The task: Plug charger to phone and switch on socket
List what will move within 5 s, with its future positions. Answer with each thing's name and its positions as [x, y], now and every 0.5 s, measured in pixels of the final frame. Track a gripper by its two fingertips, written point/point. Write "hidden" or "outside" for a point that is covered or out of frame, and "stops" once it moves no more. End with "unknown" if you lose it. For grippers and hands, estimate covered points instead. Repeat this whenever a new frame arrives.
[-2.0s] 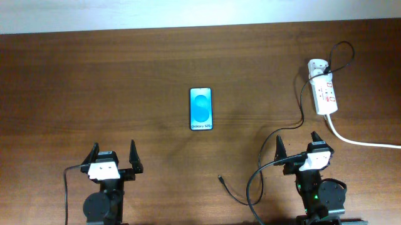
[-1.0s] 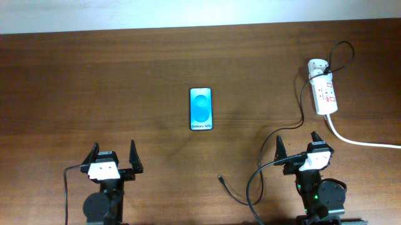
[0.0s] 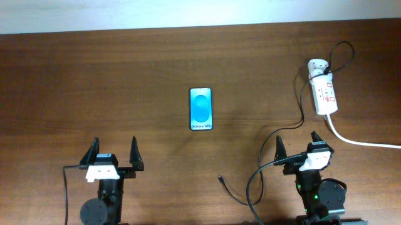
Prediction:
robot's left gripper: [99, 142]/[133, 140] [122, 86]/[153, 93] [164, 81]/[194, 86] [177, 101]/[206, 95] [177, 101]/[206, 96] [189, 103]/[216, 102] [188, 107]/[215, 103] [188, 106]/[215, 103] [188, 103]/[215, 100] [187, 108]/[214, 105] [189, 109]/[215, 107]

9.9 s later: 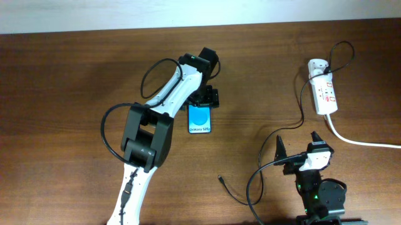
blue Galaxy phone: [199, 112] [197, 114] [206, 110] [206, 85] [203, 79] [200, 75] [200, 75] [200, 75] [200, 75] hidden hidden
robot's left gripper: [185, 110]/[211, 108] [188, 111]/[209, 110] [203, 113]/[223, 107] [206, 84]/[209, 62] [199, 80]/[200, 56] stops
robot's right gripper: [279, 136]/[312, 133] [279, 136]/[312, 133] [279, 136]/[312, 133] [279, 136]/[312, 133] [279, 136]/[312, 133] [279, 136]/[312, 133] [279, 136]/[312, 133] [257, 150]/[282, 128] [197, 123]/[216, 112] [191, 80]/[213, 78] [194, 80]/[208, 78]

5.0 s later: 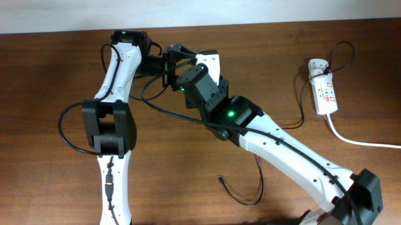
blue Galaxy phone: hidden hidden hidden hidden [204, 72] [203, 79] [199, 79] [199, 79] [198, 76] [194, 75] [183, 65]
robot's left gripper: [199, 79]/[200, 56] [199, 79]/[200, 55] [199, 78]/[200, 55] [199, 81]/[200, 51] [199, 79]/[200, 52] [199, 71]/[200, 59] [199, 70]/[199, 61] [199, 69]/[199, 63] [200, 68]/[200, 66] [196, 72]/[196, 71] [186, 64]/[186, 64]
robot's right gripper: [194, 80]/[208, 78] [195, 80]/[204, 80] [197, 80]/[202, 80] [200, 80]/[201, 80] [204, 74]/[204, 74] [201, 77]/[201, 77] [197, 77]/[197, 77] [197, 76]/[197, 76] [197, 59]/[200, 89] [232, 61]/[264, 77] [263, 100]/[294, 113]

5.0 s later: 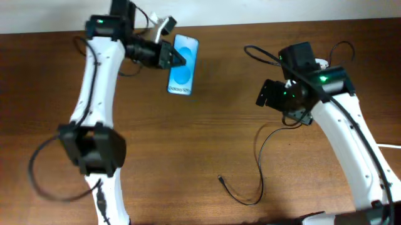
blue Galaxy phone: [183, 65] [137, 55] [131, 57] [125, 59] [118, 61] [118, 61] [118, 61] [122, 58] [138, 47] [154, 35] [162, 36]
black charger cable: [283, 129] [283, 129] [283, 129] [283, 129] [283, 129] [283, 129] [283, 129] [282, 126] [273, 111] [265, 97] [263, 93]
robot's left gripper: [186, 64]/[186, 64] [136, 53]/[137, 52] [115, 58]/[116, 57] [115, 58]/[116, 57] [115, 57]/[116, 57] [115, 57]/[116, 57] [115, 57]/[116, 57] [115, 57]/[116, 57] [151, 31]/[151, 31] [158, 27]/[158, 27] [175, 35]/[175, 35]
robot's right gripper: [263, 100]/[294, 113] [238, 125]/[268, 127] [227, 165]/[241, 163] [223, 189]/[233, 187] [220, 189]/[228, 188] [222, 186]/[228, 185] [222, 185]/[226, 185] [224, 185]/[225, 185] [204, 126]/[204, 126] [184, 106]/[184, 106] [182, 100]/[182, 100]

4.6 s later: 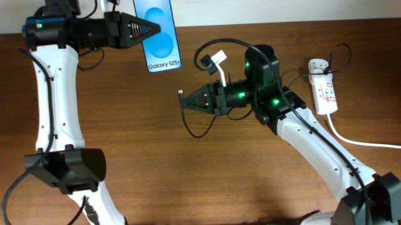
blue Galaxy phone: [157, 33] [164, 36] [170, 39] [174, 41] stops
robot's left gripper: [158, 28]/[158, 28] [175, 35]/[175, 35] stops
robot's right gripper: [182, 104]/[182, 104] [184, 98]/[184, 98] [183, 95]/[183, 95] [181, 93]/[181, 93] stops

